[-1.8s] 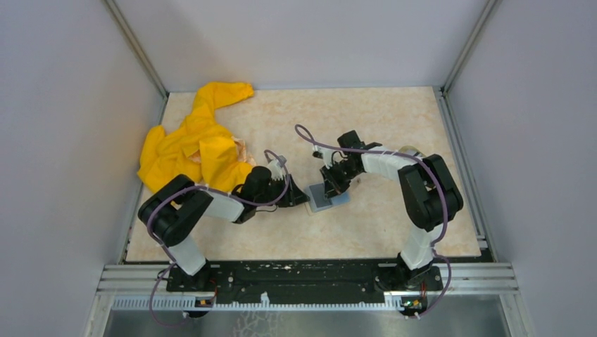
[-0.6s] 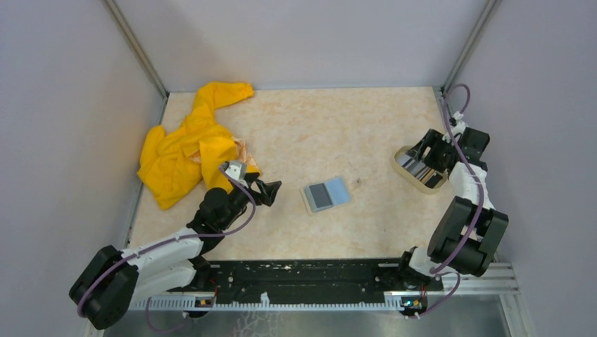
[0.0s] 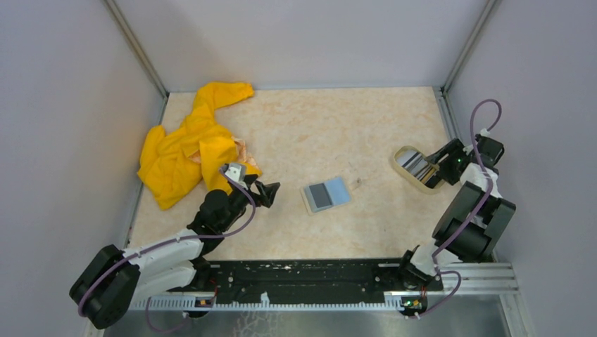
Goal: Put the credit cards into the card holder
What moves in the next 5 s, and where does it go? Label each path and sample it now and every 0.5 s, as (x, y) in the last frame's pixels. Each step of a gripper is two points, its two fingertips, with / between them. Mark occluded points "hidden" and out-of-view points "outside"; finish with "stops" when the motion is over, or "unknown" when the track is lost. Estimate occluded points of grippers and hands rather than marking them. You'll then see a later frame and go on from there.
silver credit card: (428, 174) (428, 174) hidden hidden hidden (428, 174) (429, 176) (430, 178) (436, 174) (441, 162) (391, 157)
robot's right gripper: (427, 159)/(437, 171) (420, 163)/(429, 178) (415, 158)/(422, 169) (410, 160)/(416, 171) (413, 157)/(419, 168) (419, 160)/(424, 170) (425, 167)/(429, 175) (431, 175)/(431, 175) (437, 175)/(437, 175) (441, 166)/(441, 166) (391, 152)/(391, 152)

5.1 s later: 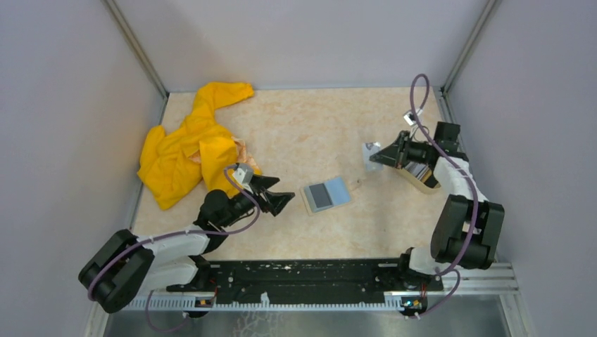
silver credit card: (372, 156) (351, 161) (334, 166) (330, 170) (324, 176) (322, 186) (324, 194) (326, 190) (332, 190) (339, 190) (339, 190)
robot's left gripper: (280, 179)/(294, 193) (314, 192)/(319, 207) (332, 184)/(338, 194) (336, 182)/(338, 185) (329, 186)/(329, 186) (324, 202)/(324, 202) (324, 207)/(324, 207) (299, 196)/(307, 209) (282, 200)/(293, 210) (305, 198)/(311, 201) (322, 196)/(327, 198)
robot's right gripper: (371, 157)/(371, 157) (342, 167)/(342, 167) (333, 169)/(333, 169) (330, 174)/(330, 174) (329, 180)/(330, 171) (328, 187)/(328, 176) (325, 187)/(325, 185) (327, 182)/(327, 182) (334, 180)/(334, 180) (340, 181)/(340, 181) (341, 181)/(341, 181)

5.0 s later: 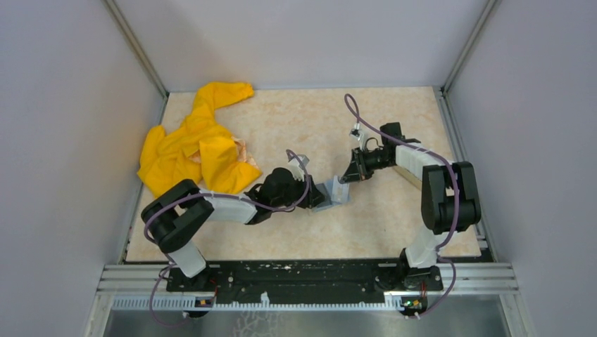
robot's left gripper: (322, 196)/(327, 198) (318, 198)/(322, 199) (312, 198)/(314, 198) (312, 198)/(314, 198) (310, 198)/(316, 199) (306, 199)/(316, 202) (301, 202)/(311, 203) (304, 198)/(313, 199) stops

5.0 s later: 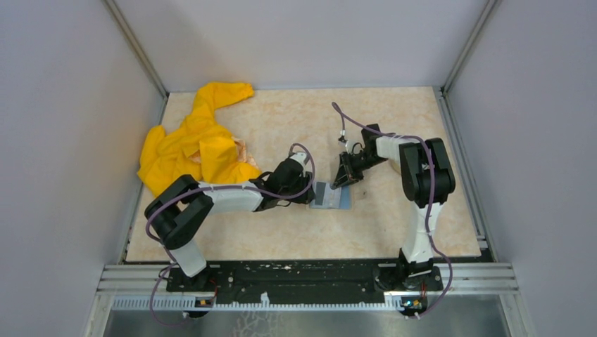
silver credit card: (331, 195) hidden hidden hidden hidden hidden (317, 196) (317, 196) (317, 196) (318, 196) hidden
robot's left gripper: (306, 194)/(315, 196) (334, 191)/(343, 195) (347, 197)/(349, 198) (342, 193)/(347, 194) (332, 190)/(340, 191) (323, 188)/(333, 190) (299, 191)/(322, 196) (289, 207)/(304, 205) (300, 203)/(313, 198) (304, 202)/(316, 197) (315, 194)/(323, 191)
robot's right gripper: (333, 188)/(333, 188) (332, 188)/(333, 188) (332, 188)/(333, 188) (332, 188)/(333, 188) (330, 187)/(334, 188) (341, 172)/(345, 171) (342, 173)/(345, 168) (347, 186)/(348, 183) (351, 190)/(353, 188) stops

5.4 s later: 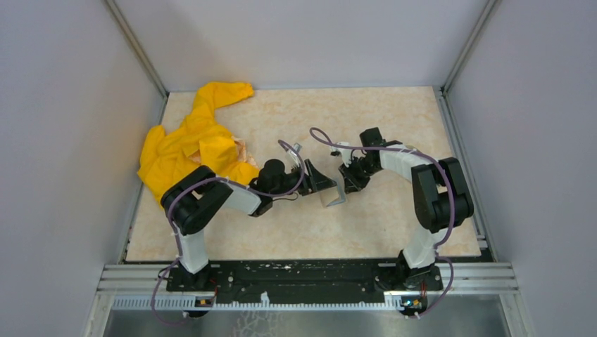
beige card holder with blue lining: (332, 193) (333, 191) (334, 191) (335, 191) (338, 190) (339, 189) (338, 187) (337, 186) (338, 187) (341, 200) (343, 206)
robot's left gripper: (327, 186)/(336, 184) (331, 189)/(336, 187) (331, 189)/(333, 188) (332, 188)/(334, 187) (335, 187)/(337, 185) (338, 185)/(340, 183) (330, 188)/(334, 188) (316, 175)/(326, 177) (322, 184)/(327, 185) (329, 207)/(332, 207) (316, 217)/(321, 219)
robot's right gripper: (345, 192)/(346, 190) (350, 180)/(354, 175) (350, 183)/(354, 178) (354, 184)/(356, 182) (347, 179)/(347, 179) (340, 181)/(341, 180) (339, 179)/(342, 175) (351, 182)/(354, 178) (352, 190)/(354, 188) (351, 188)/(353, 186) (344, 185)/(346, 180)

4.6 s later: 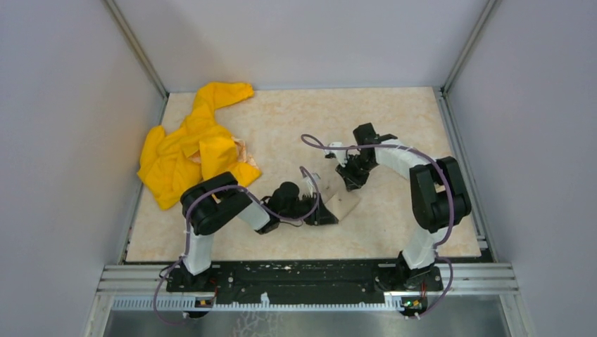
beige card holder with blue lining: (342, 204) (342, 207) (341, 208) (333, 205) (326, 205) stops
robot's left gripper: (334, 219)/(337, 219) (311, 205)/(319, 211) (295, 196)/(310, 205) (291, 194)/(305, 203) (294, 184)/(303, 194) (307, 184)/(313, 188) (312, 185)/(315, 187) stops
robot's right gripper: (347, 189)/(349, 187) (342, 182)/(344, 172) (357, 215)/(348, 199) (346, 209)/(341, 198) (332, 208)/(328, 191) (336, 212)/(332, 198) stops

